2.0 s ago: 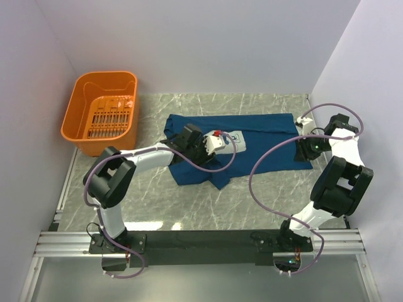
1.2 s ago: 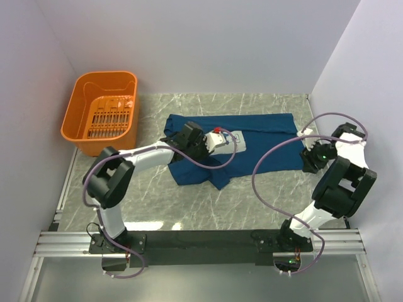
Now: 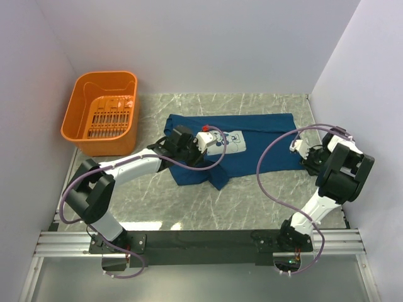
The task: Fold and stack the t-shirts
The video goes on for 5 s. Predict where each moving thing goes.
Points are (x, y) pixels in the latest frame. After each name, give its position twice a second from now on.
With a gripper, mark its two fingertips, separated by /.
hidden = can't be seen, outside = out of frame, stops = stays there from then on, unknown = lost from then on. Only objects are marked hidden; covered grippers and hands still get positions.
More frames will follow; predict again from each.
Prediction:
blue t-shirt with white print: (232, 146) (232, 146) (231, 145) (231, 144) (231, 143) (231, 141) (231, 139) (231, 137) stops
robot's left gripper: (204, 161)/(204, 161) (203, 162)/(203, 162) (200, 160)/(200, 160) (191, 152)/(191, 152) (194, 133)/(194, 133) (193, 126)/(193, 126) (191, 117)/(191, 117) (190, 109)/(190, 109) (189, 104)/(189, 104) (185, 104)/(185, 104) (185, 107)/(185, 107)
robot's right gripper: (310, 175)/(312, 168) (306, 170)/(307, 166) (309, 161)/(309, 161) (306, 160)/(306, 160) (304, 159)/(304, 159) (306, 156)/(306, 156) (306, 155)/(306, 155) (306, 151)/(306, 151) (304, 152)/(304, 152) (298, 148)/(298, 148) (299, 144)/(299, 144)

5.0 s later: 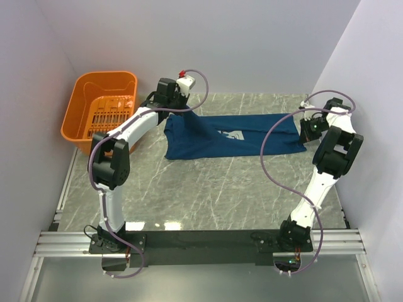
robot's left gripper: (185, 107)/(185, 107) (185, 106)/(185, 106) (185, 105)/(185, 105) (188, 103)/(188, 103) (193, 98)/(193, 98) (193, 100)/(193, 100) (193, 101)/(193, 101) (193, 101)/(193, 101) (177, 102)/(191, 107) (172, 148)/(184, 150) (172, 149)/(183, 150)

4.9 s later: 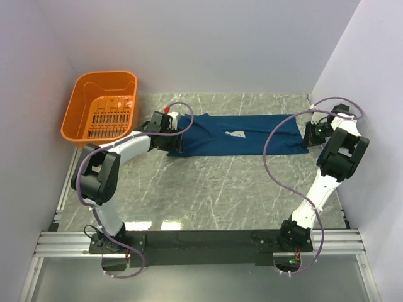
blue t-shirt with white print: (235, 135) (235, 135) (234, 136) (232, 138) (231, 138) (230, 138) (230, 139) (230, 140) (230, 144) (229, 149) (229, 153)
robot's left gripper: (172, 149)/(183, 150) (173, 150)/(178, 151) (171, 151)/(171, 151) (166, 158)/(166, 158) (166, 158)/(166, 158) (167, 158)/(167, 158) (168, 157)/(168, 157) (168, 157)/(168, 157) (164, 156)/(164, 156) stops
robot's right gripper: (301, 146)/(302, 146) (301, 146)/(302, 146) (303, 147)/(303, 147) (305, 144)/(305, 144) (299, 138)/(300, 138) (301, 143)/(306, 143) (296, 148)/(301, 148) (297, 151)/(297, 151) (302, 162)/(302, 162) (302, 168)/(302, 168) (303, 184)/(305, 183)

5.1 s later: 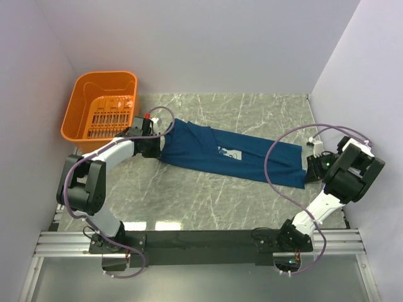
blue t-shirt with white print: (230, 154) (230, 153) (230, 154) (231, 153) (231, 153) (232, 150) (232, 142) stops
robot's left gripper: (162, 156)/(162, 156) (162, 156)/(162, 156) (162, 156)/(162, 156) (162, 155)/(162, 155) (163, 153)/(163, 153) (164, 151)/(164, 151) (167, 143)/(167, 143) (159, 157)/(169, 156) (154, 148)/(168, 147) (157, 152)/(170, 151) (161, 155)/(171, 154)
robot's right gripper: (304, 181)/(307, 181) (303, 172)/(306, 172) (300, 153)/(303, 152) (296, 147)/(300, 147) (297, 148)/(302, 148) (298, 138)/(298, 138) (292, 121)/(296, 121) (297, 147)/(302, 147) (298, 148)/(304, 148) (300, 152)/(306, 153) (303, 153)/(303, 153)

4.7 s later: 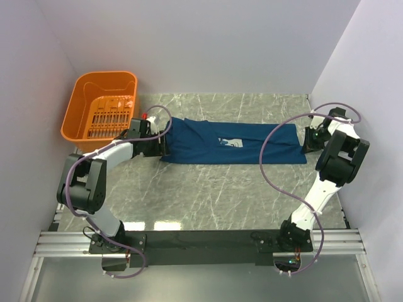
robot's left gripper: (159, 154)/(170, 153) (161, 155)/(172, 154) (167, 148)/(174, 148) (171, 151)/(171, 151) (166, 151)/(166, 151) (164, 155)/(164, 155) (163, 157)/(163, 157) (155, 154)/(167, 154) (156, 149)/(168, 149) (156, 154)/(168, 154) (156, 154)/(167, 154)
robot's right gripper: (302, 153)/(302, 153) (302, 156)/(302, 156) (301, 160)/(301, 160) (301, 159)/(301, 159) (308, 159)/(308, 159) (308, 161)/(308, 161) (307, 167)/(307, 167) (305, 162)/(308, 163) (300, 153)/(304, 154) (300, 157)/(304, 157) (300, 155)/(300, 155)

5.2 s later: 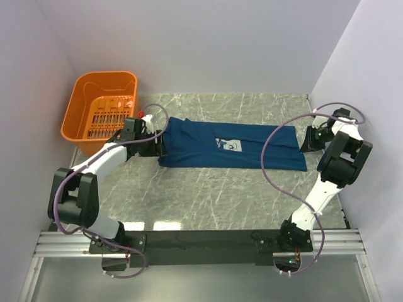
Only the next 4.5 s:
robot's left gripper: (155, 153)/(167, 153) (160, 143)/(170, 142) (156, 143)/(171, 141) (155, 156)/(169, 152) (155, 159)/(169, 155) (153, 157)/(167, 153) (173, 161)/(175, 160) (198, 155)/(198, 155) (195, 158)/(195, 158) (193, 159)/(193, 159)
robot's right gripper: (300, 151)/(301, 151) (300, 141)/(307, 141) (270, 136)/(274, 130) (255, 122)/(260, 115) (255, 125)/(261, 120) (229, 126)/(234, 122) (238, 122)/(238, 122) (272, 137)/(272, 137) (265, 138)/(265, 138) (260, 129)/(260, 129)

